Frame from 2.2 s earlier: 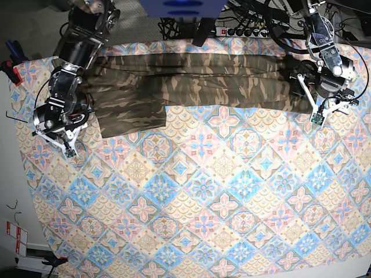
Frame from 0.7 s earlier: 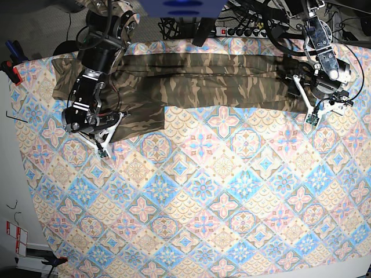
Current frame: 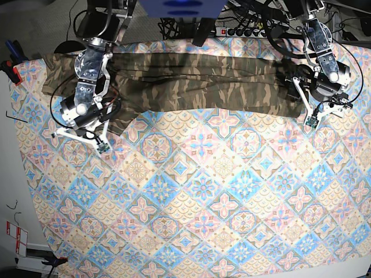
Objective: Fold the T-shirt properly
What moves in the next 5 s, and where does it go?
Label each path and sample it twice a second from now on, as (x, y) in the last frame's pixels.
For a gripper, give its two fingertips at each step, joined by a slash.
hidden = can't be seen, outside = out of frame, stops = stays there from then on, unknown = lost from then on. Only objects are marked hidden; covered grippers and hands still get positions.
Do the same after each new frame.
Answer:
camouflage T-shirt: (168, 84) (168, 83) (168, 83) (168, 83) (168, 83) (168, 83) (168, 83) (168, 83) (169, 84) (169, 98) (169, 107)
left gripper: (93, 118)/(99, 116) (123, 87)/(129, 85) (134, 83)/(142, 79) (126, 89)/(141, 78) (81, 93)/(100, 85) (44, 94)/(66, 89) (40, 88)/(62, 82) (42, 86)/(61, 78) (57, 85)/(70, 73) (67, 82)/(76, 73) (71, 81)/(78, 73)
right gripper: (291, 92)/(293, 75) (290, 92)/(292, 76) (289, 95)/(290, 79) (293, 102)/(293, 83) (293, 102)/(293, 83) (292, 101)/(292, 82) (292, 96)/(291, 79) (287, 96)/(286, 83) (280, 101)/(280, 93) (271, 135)/(271, 129) (262, 161)/(262, 155)

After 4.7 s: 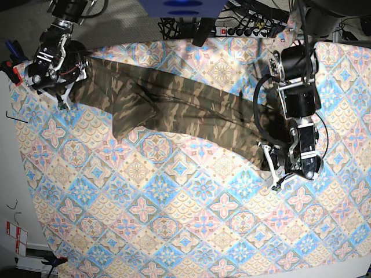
camouflage T-shirt: (169, 107) (168, 108) (155, 106) (151, 106) (147, 104) (143, 100) (139, 96) (137, 94) (137, 94) (133, 93) (124, 93)
left gripper: (71, 81)/(78, 73) (71, 81)/(78, 73) (72, 81)/(79, 73) (74, 81)/(81, 73) (77, 80)/(84, 72) (76, 80)/(83, 72) (76, 80)/(83, 72) (76, 80)/(83, 72) (76, 80)/(83, 72) (65, 77)/(72, 69) (59, 73)/(67, 65)
right gripper: (265, 156)/(265, 151) (259, 163)/(259, 158) (210, 152)/(212, 146) (171, 126)/(174, 121) (139, 102)/(143, 97) (123, 97)/(128, 92) (100, 110)/(114, 82) (134, 137)/(150, 102) (209, 130)/(196, 107) (193, 121)/(185, 105) (174, 117)/(171, 109)

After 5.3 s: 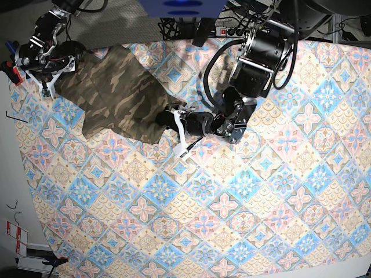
camouflage T-shirt: (115, 94) (142, 110) (155, 119) (156, 119) (156, 119) (155, 119) (155, 119) (151, 119) (129, 125) (105, 129) (106, 120)
left gripper: (59, 71)/(67, 63) (53, 74)/(65, 63) (54, 74)/(69, 62) (65, 93)/(74, 78) (73, 95)/(78, 78) (88, 92)/(90, 76) (109, 98)/(107, 85) (100, 96)/(101, 89) (76, 117)/(78, 112) (64, 151)/(66, 146) (79, 155)/(82, 151)
right gripper: (159, 120)/(159, 115) (198, 142)/(198, 137) (217, 152)/(217, 148) (218, 152)/(218, 148) (217, 152)/(217, 147) (217, 151)/(217, 146) (217, 151)/(217, 146) (211, 148)/(211, 144) (180, 134)/(180, 129) (142, 110)/(143, 105) (134, 93)/(137, 89)

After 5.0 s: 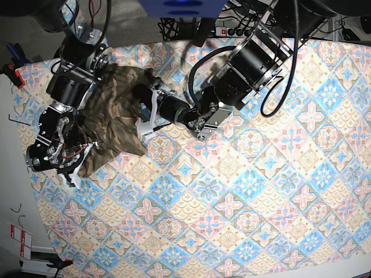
camouflage T-shirt: (106, 120) (106, 122) (110, 122) (110, 122) (103, 120) (117, 125) (126, 127) (140, 125) stops
left gripper: (79, 155)/(82, 151) (58, 153)/(61, 149) (58, 153)/(61, 149) (58, 153)/(61, 149) (51, 147)/(56, 145) (93, 145)/(99, 143) (138, 120)/(143, 118) (169, 115)/(175, 112) (175, 124)/(185, 116) (175, 143)/(191, 127) (176, 167)/(196, 146)
right gripper: (134, 93)/(137, 89) (154, 111)/(155, 107) (181, 124)/(183, 117) (224, 134)/(227, 125) (219, 149)/(218, 123) (212, 147)/(212, 119) (210, 147)/(210, 119) (203, 143)/(207, 119) (201, 138)/(206, 118) (199, 147)/(206, 128) (198, 165)/(205, 146)

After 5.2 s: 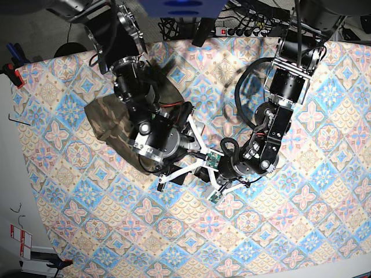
camouflage T-shirt: (139, 123) (140, 123) (140, 123) (140, 123) (139, 123) (138, 123) (140, 124) (140, 124) (140, 124) (130, 140) (132, 143)
left gripper: (177, 178)/(198, 155) (138, 132)/(155, 121) (125, 130)/(143, 123) (93, 132)/(111, 127) (64, 129)/(81, 124) (51, 121)/(69, 116) (46, 120)/(64, 115) (46, 119)/(64, 114) (46, 114)/(64, 110) (56, 105)/(75, 101) (52, 97)/(69, 94)
right gripper: (197, 174)/(205, 154) (182, 147)/(189, 119) (175, 148)/(185, 118) (168, 149)/(179, 120) (149, 126)/(161, 104) (146, 118)/(159, 102) (167, 137)/(178, 112) (151, 107)/(161, 84) (163, 101)/(172, 84) (169, 137)/(171, 122) (202, 134)/(199, 112)

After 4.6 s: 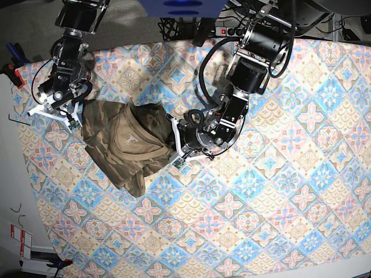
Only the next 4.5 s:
left gripper: (58, 104)/(77, 100) (51, 96)/(68, 93) (49, 80)/(67, 79) (49, 53)/(66, 53) (59, 38)/(75, 39) (68, 23)/(83, 24) (93, 24)/(108, 22) (108, 27)/(122, 22) (116, 31)/(129, 25) (123, 35)/(136, 29)
right gripper: (169, 142)/(170, 127) (208, 133)/(203, 110) (235, 88)/(230, 67) (247, 48)/(242, 33) (251, 35)/(245, 21) (256, 21)/(248, 9) (255, 22)/(246, 10) (255, 26)/(246, 14) (254, 28)/(245, 17) (253, 30)/(243, 19)

